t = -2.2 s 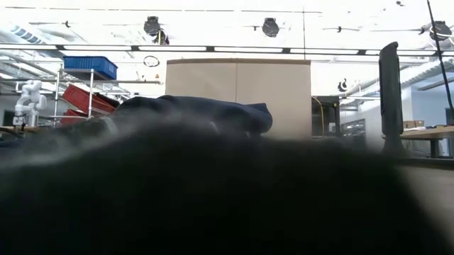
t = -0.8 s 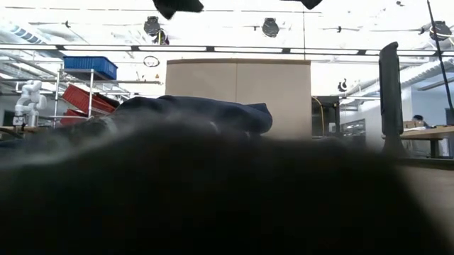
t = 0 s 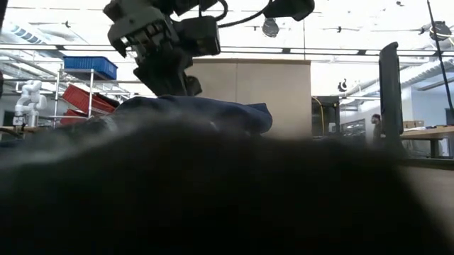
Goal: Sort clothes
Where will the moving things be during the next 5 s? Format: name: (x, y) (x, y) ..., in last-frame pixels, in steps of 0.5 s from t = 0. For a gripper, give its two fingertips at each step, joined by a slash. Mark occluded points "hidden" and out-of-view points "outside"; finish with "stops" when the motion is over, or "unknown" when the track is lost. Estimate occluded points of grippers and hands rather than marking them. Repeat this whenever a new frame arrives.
navy Puma underwear: (193, 119) (193, 119) (195, 108) (197, 98) (193, 86) (194, 108) (195, 121) (194, 121) (194, 121) (188, 111) (175, 86)
robot's left gripper: (195, 128)/(187, 121) (176, 167)/(170, 164) (175, 153)/(175, 152) (190, 66)/(190, 65) (195, 32)/(193, 30) (196, 57)/(191, 48) (187, 122)/(176, 116) (195, 141)/(184, 133) (188, 152)/(184, 149) (166, 62)/(166, 62) outside
robot's right gripper: outside/(267, 14) outside/(270, 19) (287, 1)/(269, 19) (292, 8)/(273, 25) (292, 8)/(273, 25) (291, 13)/(274, 31) (296, 20)/(279, 37) (297, 21)/(279, 37) (296, 23)/(279, 38) (300, 27)/(283, 43) outside/(265, 15)

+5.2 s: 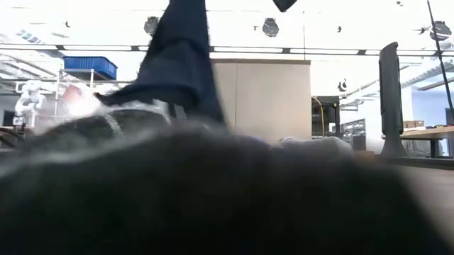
navy Puma underwear: (170, 76) (198, 80) (196, 79) (197, 79) (199, 79) (202, 79) (217, 70) (251, 39) (248, 16) (223, 54) hidden
robot's left gripper: outside outside outside outside outside outside outside (142, 22)/(150, 28) (141, 35)/(148, 41) stops
robot's right gripper: outside outside/(214, 2) outside outside (215, 3)/(215, 3) (215, 3)/(215, 3) (235, 1)/(235, 1) outside outside (229, 27)/(229, 27) (259, 88)/(259, 88)

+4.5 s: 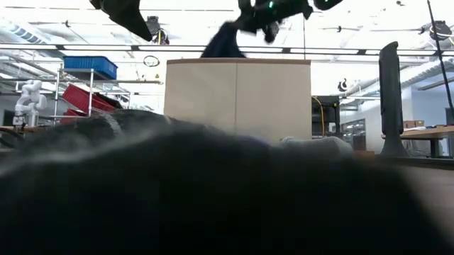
robot's left gripper: (144, 34)/(151, 40) (144, 35)/(151, 41) (144, 35)/(152, 41) (144, 37)/(151, 42) (144, 37)/(151, 42) (144, 37)/(151, 42) (144, 37)/(151, 42) (147, 44)/(150, 45) (191, 36)/(183, 19) (196, 112)/(170, 92) (197, 35)/outside
robot's right gripper: (229, 27)/(229, 27) (259, 88)/(259, 88) (269, 80)/(269, 80) (269, 35)/(271, 36) (240, 61)/(245, 65) (237, 144)/(242, 145) (240, 95)/(243, 98) (251, 16)/(247, 30) outside/(320, 14) outside/(334, 9) outside/(335, 10)

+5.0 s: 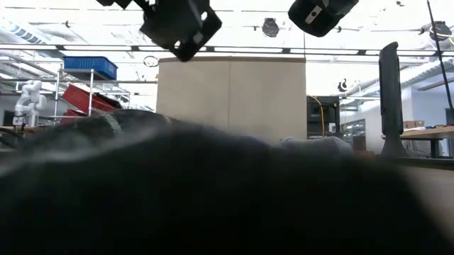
black striped sock: (202, 193) (202, 193) (202, 193) (202, 193) (203, 135) (204, 77) (179, 13) (192, 16) (192, 13) (190, 10) (194, 10)
robot's left gripper: (197, 35)/outside (204, 64)/outside (221, 137)/(197, 68) (224, 156)/(218, 103) (217, 162)/(216, 158) (216, 14)/(216, 13) outside outside outside stops
robot's right gripper: outside/(335, 10) outside/(338, 13) outside/(338, 14) outside/(337, 14) outside/(334, 16) outside/(344, 24) outside/(286, 11) outside outside outside outside

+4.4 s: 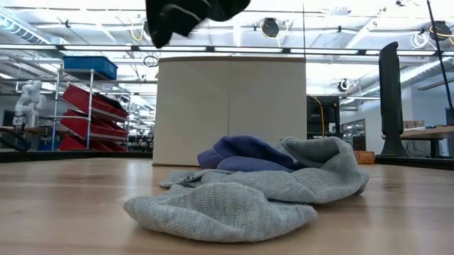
black striped sock: (189, 10) (193, 10) (197, 10) (206, 13) (234, 31) (219, 50) hidden hidden hidden hidden hidden
beige fabric bin: (230, 111) (230, 111) (230, 111) (230, 111) (230, 111) (230, 111) (230, 111) (230, 111) (230, 111) (225, 106) (223, 102)
gray sock: (220, 212) (220, 212) (220, 212) (220, 212) (220, 212) (220, 212) (220, 212) (220, 212) (220, 212) (219, 213) (212, 220)
robot's left gripper: outside outside outside outside outside (186, 4)/outside (186, 4)/(187, 0) (186, 4)/outside (185, 5)/outside (62, 67)/(46, 57) outside
robot's right gripper: outside outside outside outside (241, 23)/(241, 23) (226, 41)/(226, 41) (211, 82)/(211, 82) (214, 72)/(219, 75) (226, 60)/(231, 69) (238, 71)/(239, 81) outside/(237, 0)

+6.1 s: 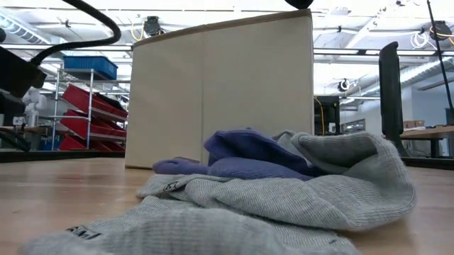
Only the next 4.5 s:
black sock: hidden hidden (96, 66) (200, 13) (206, 1) hidden hidden hidden hidden hidden
robot's left gripper: outside outside (91, 54)/(90, 54) outside outside outside outside outside outside outside
robot's right gripper: outside outside outside/(311, 11) outside outside outside outside outside outside outside

